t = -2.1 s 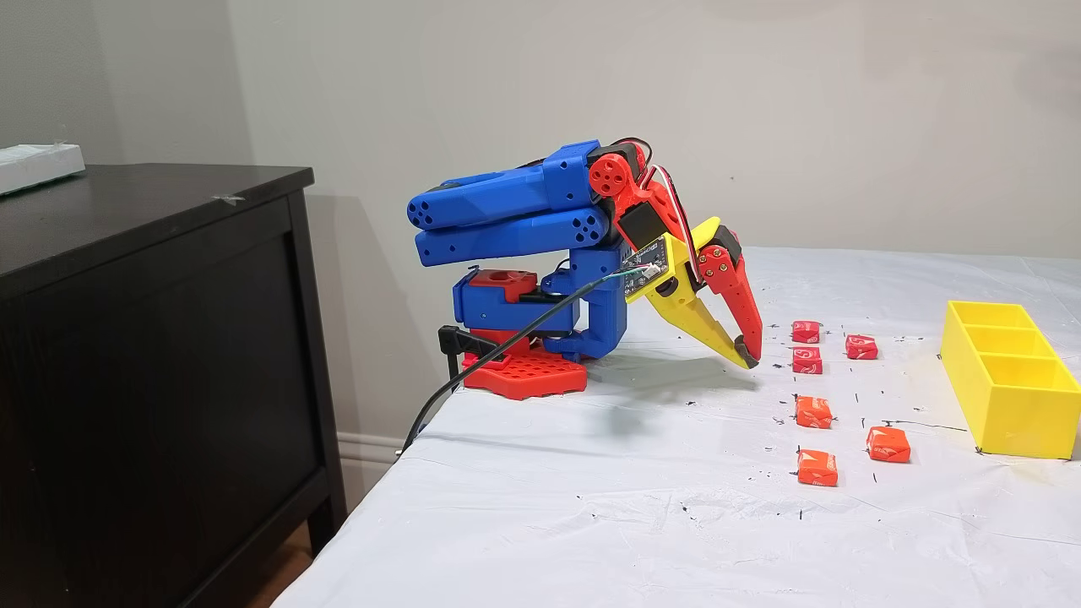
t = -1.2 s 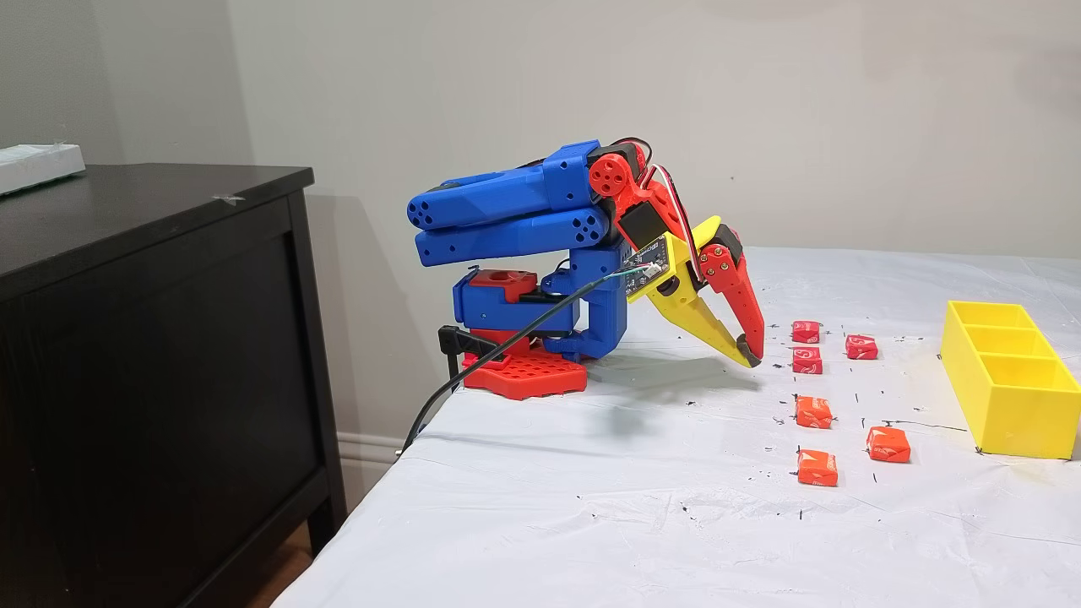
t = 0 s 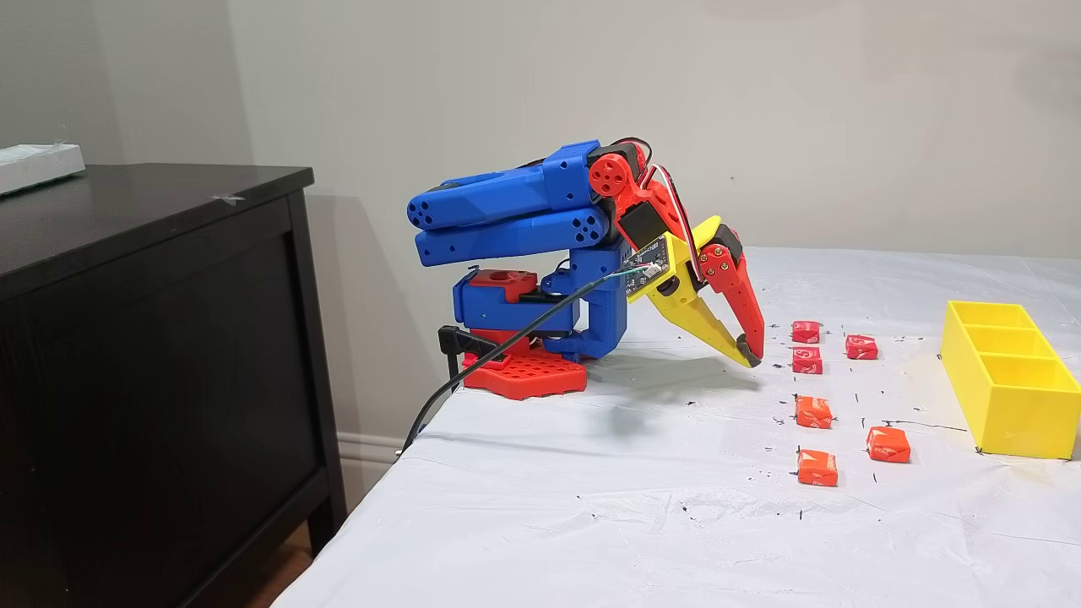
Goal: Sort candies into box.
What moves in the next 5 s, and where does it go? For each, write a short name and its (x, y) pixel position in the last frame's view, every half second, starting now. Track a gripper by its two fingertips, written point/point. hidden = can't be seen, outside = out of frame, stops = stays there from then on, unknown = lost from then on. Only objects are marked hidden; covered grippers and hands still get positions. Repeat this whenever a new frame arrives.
yellow and red gripper: (748, 368)/(757, 363) (748, 368)/(757, 363) (752, 350)/(760, 346) (747, 304)/(757, 299) (779, 269)/(790, 265) (772, 307)/(809, 306) (774, 315)/(844, 306) (775, 322)/(856, 311) (776, 331)/(850, 324) (777, 337)/(831, 335) (800, 324)/(832, 316)

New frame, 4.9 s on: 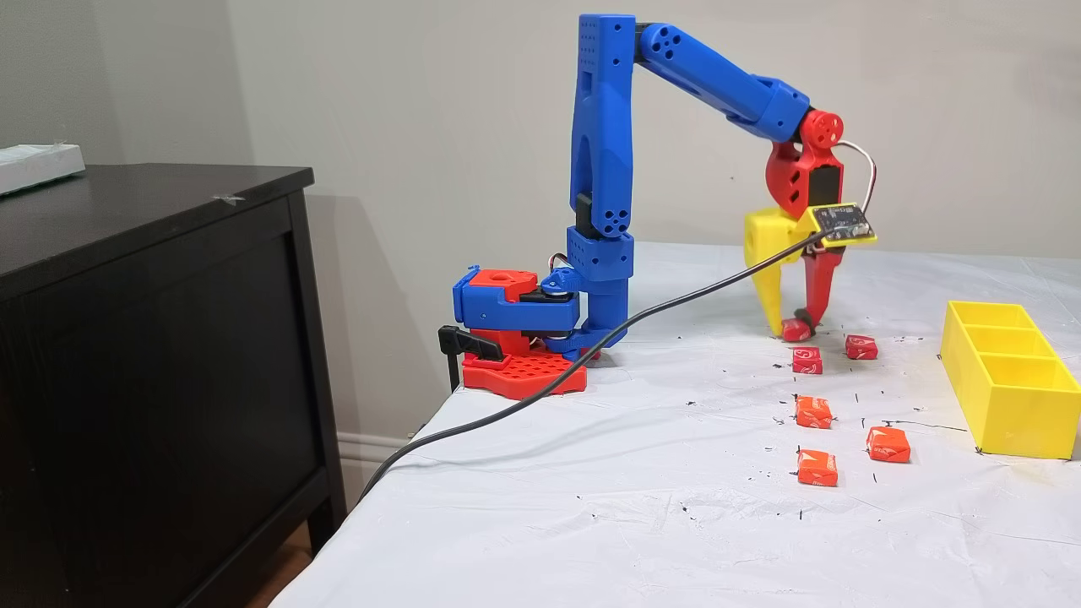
red wrapped candy: (796, 331) (907, 262) (959, 269) (978, 289) hidden hidden hidden hidden hidden hidden hidden
yellow and red gripper: (777, 336)/(809, 329) (890, 274)/(926, 260) (944, 281)/(980, 267) (963, 297)/(1000, 285) (961, 300)/(1022, 277) (921, 293)/(963, 278) (872, 284)/(883, 280) (849, 312)/(901, 308) (840, 339)/(905, 337) (842, 353)/(901, 353) (846, 353)/(880, 351)

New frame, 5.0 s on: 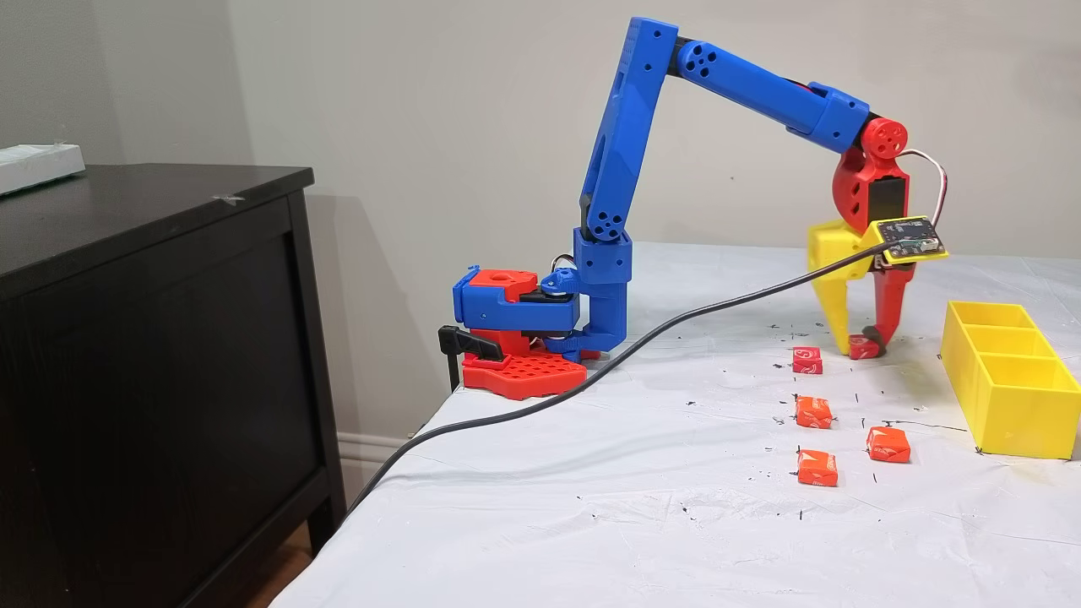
red wrapped candy: (863, 346) (926, 286) (995, 285) (1003, 309) (1005, 336) hidden hidden hidden hidden hidden hidden
yellow and red gripper: (846, 353)/(880, 351) (911, 298)/(948, 288) (979, 298)/(1021, 285) (985, 321)/(1029, 312) (981, 323)/(1045, 314) (971, 319)/(1046, 304) (922, 306)/(941, 303) (861, 326)/(905, 323) (799, 346)/(870, 342) (788, 355)/(853, 352) (788, 362)/(840, 358)

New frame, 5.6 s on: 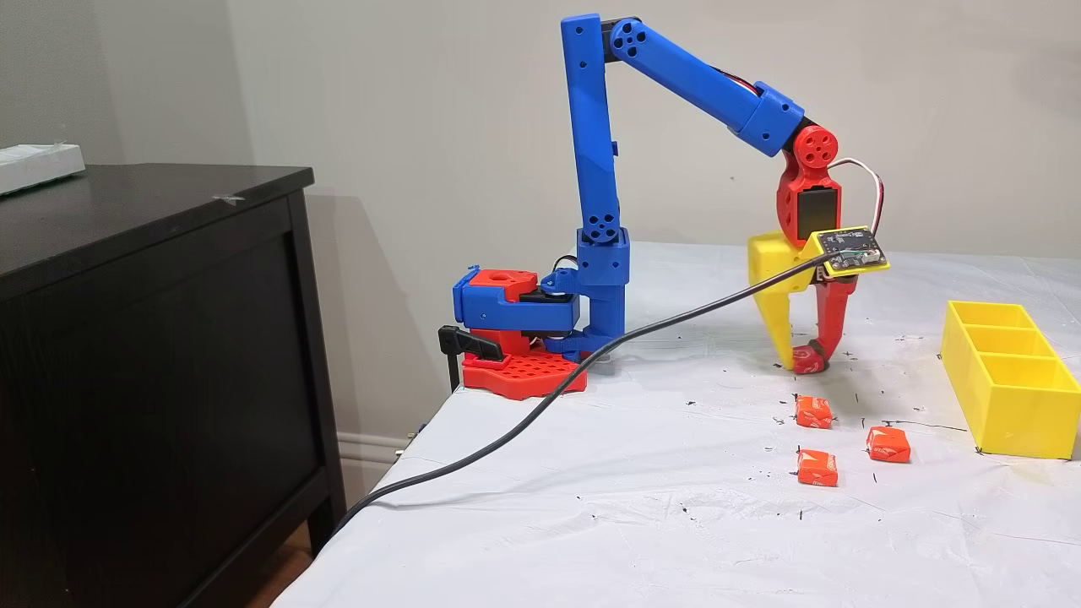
red wrapped candy: (807, 360) (924, 282) (1012, 316) (1017, 329) hidden hidden hidden hidden hidden hidden hidden
yellow and red gripper: (789, 370)/(824, 367) (905, 299)/(946, 284) (993, 331)/(1039, 317) (1000, 348)/(1046, 333) (991, 356)/(1078, 339) (973, 355)/(1015, 350) (860, 351)/(875, 348) (801, 375)/(868, 368) (781, 396)/(862, 392) (770, 422)/(856, 421) (784, 424)/(831, 421)

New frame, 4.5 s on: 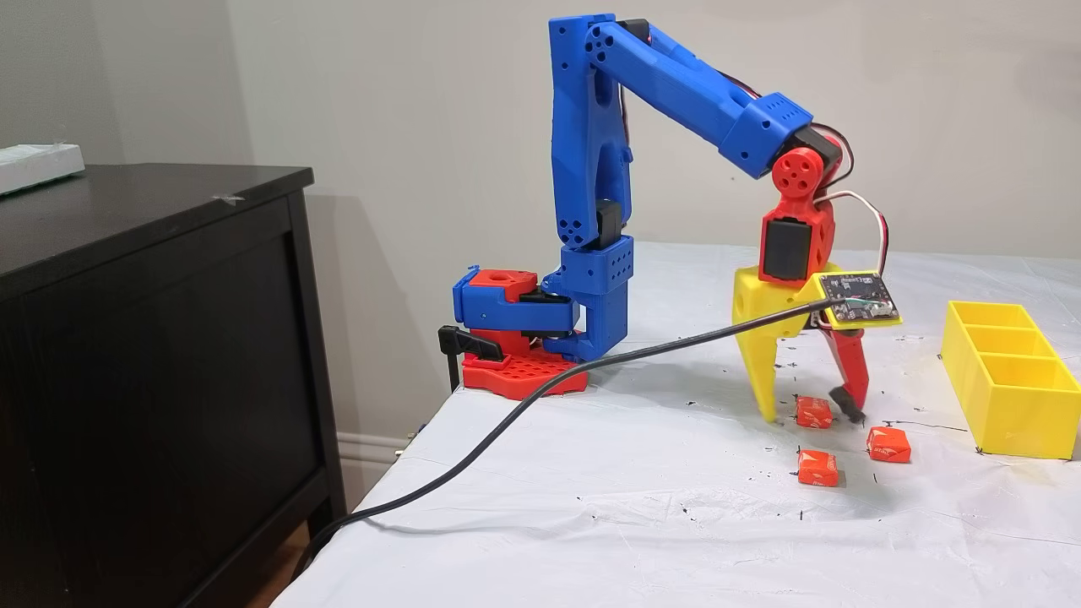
orange wrapped candy: (814, 412) (807, 414) (828, 388) (903, 311) (957, 262) (975, 270) hidden hidden hidden hidden hidden
yellow and red gripper: (770, 422)/(856, 421) (784, 424)/(831, 421) (806, 402)/(846, 393) (885, 325)/(925, 312) (942, 277)/(982, 260) (960, 286)/(1001, 270) (961, 296)/(1012, 275) (962, 307)/(1024, 280) (958, 311)/(1028, 281) (928, 313)/(970, 301) (892, 317)/(905, 312)

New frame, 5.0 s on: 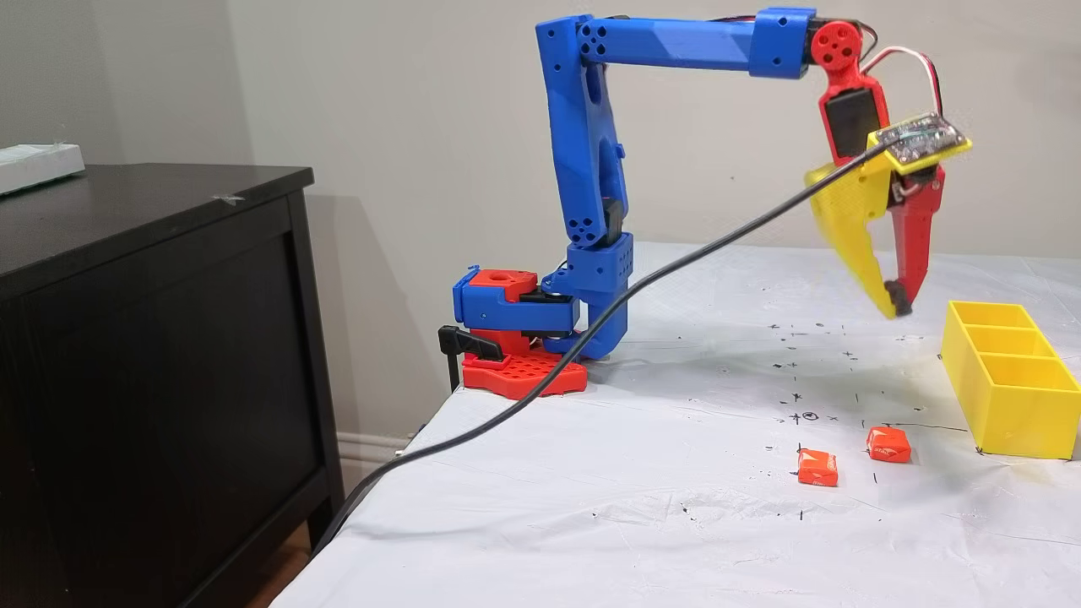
orange wrapped candy: (888, 444) (888, 444) (888, 444) (888, 444) (888, 445) (888, 446) (934, 379) (982, 308) hidden hidden hidden
yellow and red gripper: (892, 317)/(905, 312) (863, 404)/(878, 404) (856, 419)/(934, 415) (849, 434)/(949, 430) (854, 444)/(940, 441) (862, 451)/(920, 449) (913, 393)/(959, 383) (964, 324)/(1007, 307) (978, 310)/(1025, 292) (980, 318)/(1035, 301) (982, 326)/(1045, 309)

